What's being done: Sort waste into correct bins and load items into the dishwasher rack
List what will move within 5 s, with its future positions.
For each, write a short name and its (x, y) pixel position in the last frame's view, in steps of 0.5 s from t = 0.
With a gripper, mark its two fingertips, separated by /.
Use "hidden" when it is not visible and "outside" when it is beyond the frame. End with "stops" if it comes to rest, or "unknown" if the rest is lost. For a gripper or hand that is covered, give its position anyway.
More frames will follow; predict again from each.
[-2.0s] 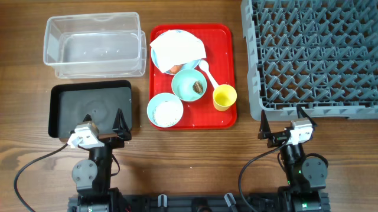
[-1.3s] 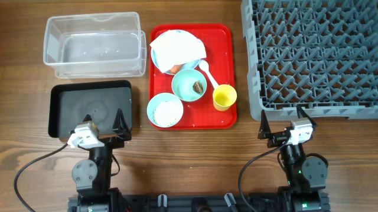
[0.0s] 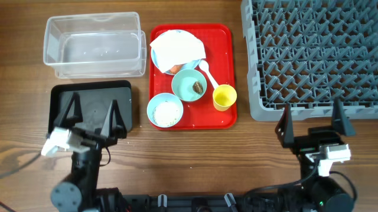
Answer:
yellow cup: (224, 97) (224, 97) (224, 97) (224, 97) (224, 97) (225, 99) (213, 77) (194, 41) (198, 43) (203, 42) (220, 31)
robot's left gripper: (77, 92)/(113, 99) (104, 54)/(137, 53) (132, 78)/(159, 73) (179, 75)/(207, 82) (206, 89)/(226, 97) (215, 94)/(222, 95) (212, 88)/(212, 88) (185, 41)/(185, 41) (189, 44)/(189, 44) (192, 42)/(192, 42) (184, 39)/(190, 41)
robot's right gripper: (289, 103)/(336, 97) (255, 29)/(292, 5) (232, 47)/(255, 45) (235, 49)/(261, 50) (249, 44)/(278, 49) (253, 44)/(281, 49) (256, 46)/(276, 50) (219, 38)/(227, 29) (221, 51)/(215, 33) (200, 55)/(199, 42) (220, 41)/(223, 32)

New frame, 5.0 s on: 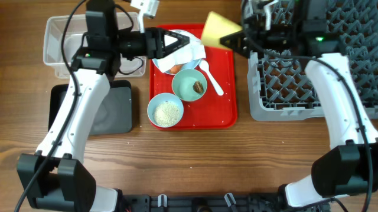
yellow cup: (220, 31) (286, 64) (319, 81) (314, 88) (310, 95) (308, 98) stops
light blue bowl: (165, 110) (165, 110) (165, 110) (165, 110) (165, 110) (165, 110) (165, 110) (165, 110) (146, 108) (122, 106) (99, 103)
white rice: (167, 114) (167, 114) (167, 114) (167, 114) (167, 114) hidden hidden hidden hidden hidden (88, 108)
robot's left gripper: (184, 39)/(190, 41) (139, 59)/(156, 51) (133, 67)/(152, 58) (131, 68)/(154, 58) (130, 69)/(155, 58) (163, 93)/(187, 95) (175, 112)/(189, 115) (183, 114)/(183, 114) (183, 96)/(183, 96) (125, 86)/(125, 86) (95, 95)/(95, 95)
robot's right gripper: (220, 41)/(223, 32) (282, 64)/(300, 70) (310, 76)/(331, 83) (299, 85)/(320, 91) (289, 57)/(313, 65) (236, 44)/(259, 44) (237, 44)/(260, 44) (238, 46)/(261, 46) stops

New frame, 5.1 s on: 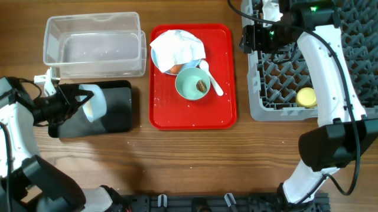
light blue bowl: (94, 102) (96, 94) (96, 91) (101, 87) (111, 86) (138, 98) (165, 111) (168, 109) (167, 109) stops
green bowl: (193, 84) (193, 84) (193, 84) (193, 84) (193, 84) (193, 84) (193, 84) (193, 84) (191, 83) (153, 86) (100, 95)
brown food scrap: (201, 86) (201, 86) (201, 86) (201, 86) (201, 86) (201, 86) (201, 86) (201, 86) hidden hidden (97, 101)
white rice: (88, 108) (90, 108) (91, 115) (93, 114) stops
robot's left gripper: (93, 93)/(93, 93) (92, 86)/(92, 86) (88, 83)/(88, 83) (85, 79)/(85, 79) (87, 81)/(87, 81) (173, 90)/(173, 90) (175, 105)/(182, 106) (186, 84)/(203, 99) (196, 97)/(197, 99) (206, 74)/(206, 74) (111, 81)/(112, 81)
robot's right gripper: (239, 47)/(262, 47) (239, 48)/(262, 49) (239, 49)/(262, 49) (239, 49)/(262, 49) (239, 51)/(262, 51) (241, 51)/(264, 51) (241, 51)/(264, 52) (246, 53)/(270, 52) (250, 53)/(275, 52) stops

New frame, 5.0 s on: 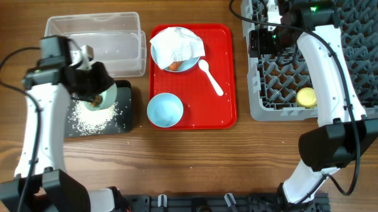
green bowl: (100, 95) (102, 96) (105, 96) (123, 95) (154, 92) (186, 90) (200, 89) stops
white napkin: (177, 47) (177, 47) (177, 47) (177, 47) (177, 47) (177, 47) (178, 46) (181, 44) (167, 41) (140, 41) (115, 41)
brown food scrap: (97, 101) (99, 107) (101, 113) hidden hidden hidden hidden hidden hidden hidden (100, 121)
robot's left gripper: (114, 81)/(114, 81) (108, 84)/(108, 84) (100, 82)/(100, 82) (103, 82)/(103, 82) (199, 73)/(199, 73) (203, 88)/(215, 95) (164, 36)/(189, 41) (172, 47)/(178, 48) (177, 23)/(177, 23) (96, 30)/(107, 26) (103, 28)/(105, 28)

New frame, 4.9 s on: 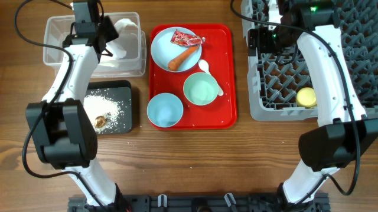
white napkin: (116, 40) (109, 47) stops
carrot: (182, 58) (182, 58) (183, 55) (183, 50) (183, 48) (183, 54) (172, 58) (157, 62) (118, 107) (103, 118) (103, 118)
red wrapper: (187, 39) (187, 39) (187, 39) (188, 39) (188, 39) (188, 40) hidden (169, 47) stops
robot's left gripper: (98, 31)/(110, 26) (149, 21)/(175, 26) (178, 31)/(200, 35) (175, 41)/(191, 43) (182, 41)/(182, 41) (171, 52)/(189, 60) (179, 56)/(182, 58) (157, 56)/(162, 57) (101, 94)/(106, 92) (100, 120)/(104, 114) (97, 68)/(116, 57)

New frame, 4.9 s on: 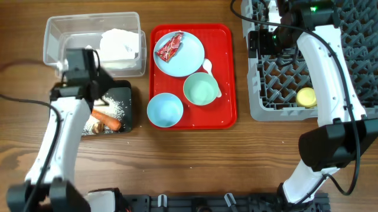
light blue plate: (179, 54) (179, 54) (179, 54) (179, 54) (179, 54) (179, 54) (179, 54) (179, 51) (178, 49) hidden (350, 27)
red wrapper: (169, 47) hidden (171, 45) hidden hidden hidden hidden hidden (97, 51) stops
robot's left gripper: (90, 97)/(105, 84) (165, 43)/(188, 47) (162, 42)/(185, 48) (175, 51)/(175, 51) (109, 23)/(109, 23) (104, 35)/(133, 30) (90, 40)/(123, 27) (56, 56)/(82, 31) stops
robot's right gripper: (249, 52)/(278, 52) (249, 51)/(278, 50) (248, 51)/(277, 51) (248, 52)/(278, 52) (249, 52)/(278, 52) (244, 47)/(272, 47) (192, 32)/(213, 33) (199, 52)/(203, 53) (224, 30)/(224, 30) outside outside

